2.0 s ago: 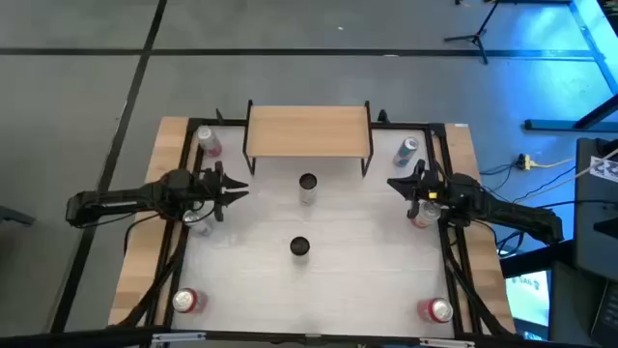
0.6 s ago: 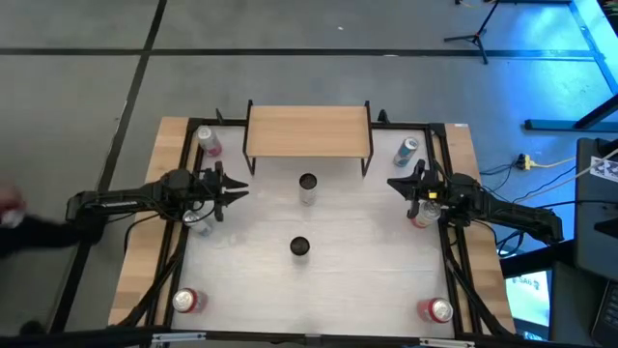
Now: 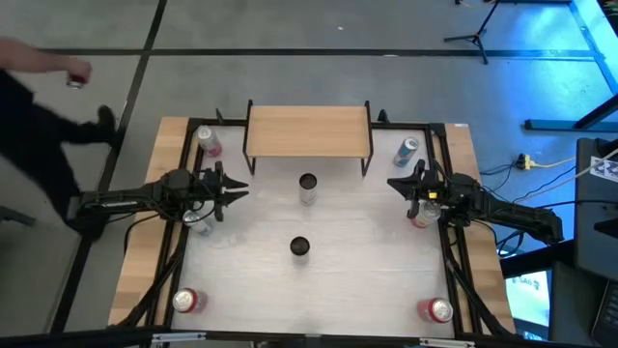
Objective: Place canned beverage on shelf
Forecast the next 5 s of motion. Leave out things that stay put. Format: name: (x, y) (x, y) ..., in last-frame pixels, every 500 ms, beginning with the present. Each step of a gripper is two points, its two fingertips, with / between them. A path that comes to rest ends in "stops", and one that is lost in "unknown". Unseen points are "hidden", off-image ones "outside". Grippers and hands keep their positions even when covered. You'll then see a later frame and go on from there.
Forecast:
slim blue and silver can: (406, 152) (406, 152) (406, 152) (406, 152) (406, 152) (406, 152) (406, 152) (406, 152) (406, 152) (406, 152) (408, 131)
robot's left gripper: (249, 187)/(249, 193) (246, 176)/(246, 183) (229, 159)/(232, 167) stops
robot's right gripper: (387, 182)/(387, 181) (388, 180)/(388, 179) (404, 149)/(405, 149) (422, 120)/(423, 119) (410, 124)/(427, 115) (413, 128)/(431, 116) (403, 141)/(420, 131) (402, 147)/(419, 136) (401, 153)/(417, 142) (402, 151)/(412, 143) (406, 132)/(417, 123)

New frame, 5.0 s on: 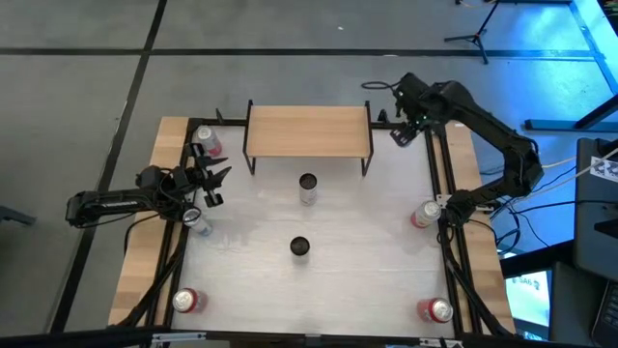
slim blue and silver can: (408, 131) (379, 109) (358, 106) stops
robot's left gripper: (229, 159)/(231, 167) (229, 158)/(232, 165) (229, 158)/(232, 165) (230, 158)/(232, 165) (230, 158)/(233, 166) (230, 158)/(233, 166) (233, 167)/(235, 175) (238, 159)/(242, 171) (257, 159)/(260, 174) (271, 168)/(273, 182) (279, 174)/(279, 190)
robot's right gripper: (406, 132)/(417, 123) (390, 102)/(402, 93) (358, 103)/(368, 93) (361, 106)/(371, 96) (359, 108)/(372, 94) (363, 104)/(376, 90) (361, 116)/(372, 99) (346, 141)/(352, 122) (323, 178)/(324, 160) (314, 189)/(314, 171) (309, 210)/(306, 191)

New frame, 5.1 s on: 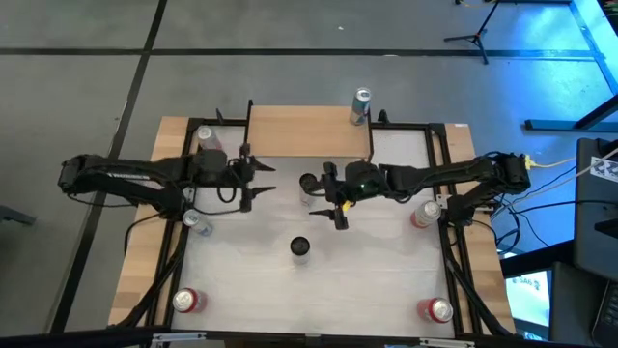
slim blue and silver can: (198, 222) (198, 222) (198, 222) (198, 222) (198, 222) (198, 222) (198, 222) (199, 223) (215, 225) hidden hidden
robot's left gripper: (275, 171)/(276, 187) (260, 170)/(262, 185) (259, 173)/(260, 196) (244, 195)/(244, 217) (200, 188)/(210, 208) (195, 198)/(204, 218) (188, 206)/(197, 226) (191, 213)/(199, 232) (205, 219)/(209, 231) (237, 213)/(241, 227) (281, 208)/(284, 224)
robot's right gripper: (309, 213)/(306, 194) (313, 240)/(307, 220) (314, 252)/(309, 231) (314, 257)/(310, 236) (314, 257)/(310, 237) (313, 258)/(310, 238) (313, 258)/(309, 238) (313, 258)/(309, 238) (315, 253)/(313, 233) (329, 243)/(330, 224) (341, 247)/(343, 228)

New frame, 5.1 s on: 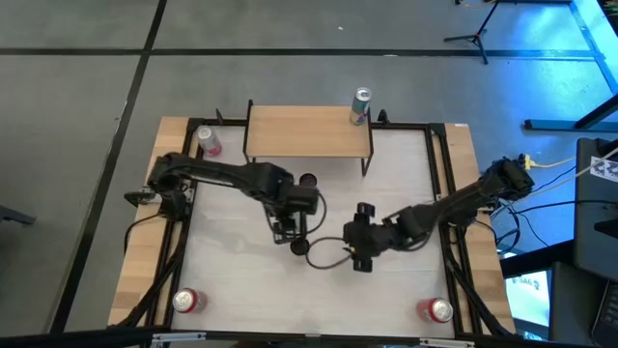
slim blue and silver can: hidden (316, 225) (320, 231) (321, 232) (321, 232) (321, 232) (321, 232) (321, 232) (321, 232) (321, 230) (333, 210)
robot's left gripper: (287, 208)/(289, 224) (309, 213)/(310, 227) (316, 216)/(316, 231) (322, 219)/(322, 235) (325, 219)/(324, 239) (293, 199)/(293, 222) (259, 202)/(262, 226) (272, 202)/(274, 226) (274, 210)/(274, 234) (275, 208)/(275, 231) (277, 204)/(277, 227)
robot's right gripper: (345, 248)/(347, 230) (356, 254)/(359, 234) (360, 257)/(363, 237) (360, 257)/(363, 237) (360, 256)/(362, 236) (356, 252)/(360, 232) (336, 241)/(342, 222) (318, 235)/(322, 216) (318, 236)/(321, 217) (316, 233)/(319, 218) (327, 219)/(330, 204)

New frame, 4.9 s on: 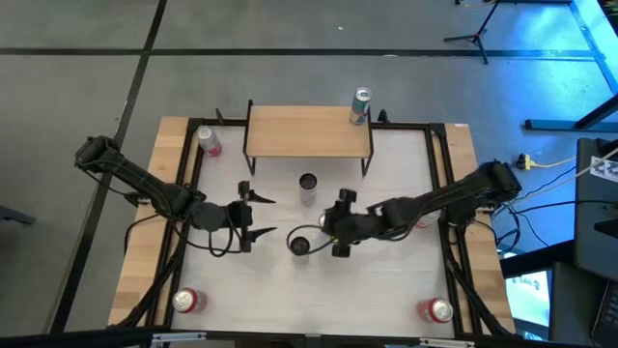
slim blue and silver can: (327, 221) (353, 166) (364, 133) (360, 130) stops
robot's left gripper: (277, 203)/(277, 227) (277, 203)/(277, 227) (277, 203)/(277, 227) (277, 203)/(277, 227) (277, 203)/(277, 227) (277, 203)/(277, 227) (277, 203)/(277, 227) (277, 205)/(277, 228) (279, 197)/(282, 220) (285, 185)/(291, 205) (292, 194)/(295, 214)
robot's right gripper: (323, 226)/(325, 211) (352, 169)/(358, 153) (361, 131)/(367, 117) (356, 128)/(362, 116) (356, 130)/(361, 116) (357, 127)/(366, 106) (350, 141)/(354, 118) (322, 181)/(326, 157) (310, 187)/(315, 165) (312, 191)/(316, 169) (323, 203)/(326, 182)

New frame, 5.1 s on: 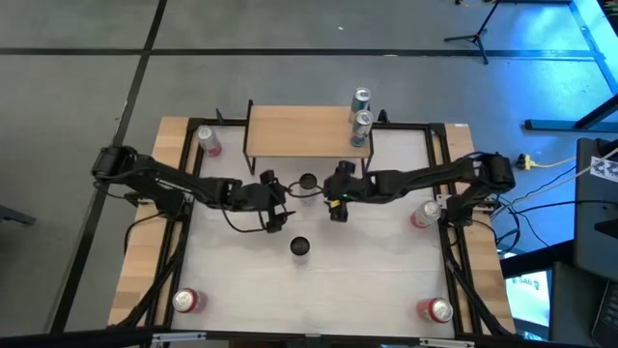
white can with black top: (307, 189) (307, 189) (307, 189) (306, 190) (307, 190) (308, 190) (308, 191) (307, 192) (306, 194) (305, 199) (304, 204)
robot's left gripper: (293, 191)/(296, 211) (296, 185)/(301, 203) (294, 177)/(301, 195) (294, 177)/(301, 195) (292, 174)/(300, 192) (288, 179)/(295, 198) (286, 185)/(291, 205) (286, 185)/(291, 205) (291, 188)/(295, 209) (296, 188)/(301, 209) (305, 192)/(308, 212)
robot's right gripper: (324, 201)/(329, 179) (317, 193)/(323, 172) (313, 208)/(315, 186) (313, 211)/(316, 189) (315, 213)/(318, 192) (317, 203)/(321, 181) (306, 190)/(312, 169) (304, 198)/(308, 177) (304, 196)/(306, 182) (302, 213)/(303, 196) (305, 214)/(306, 190)

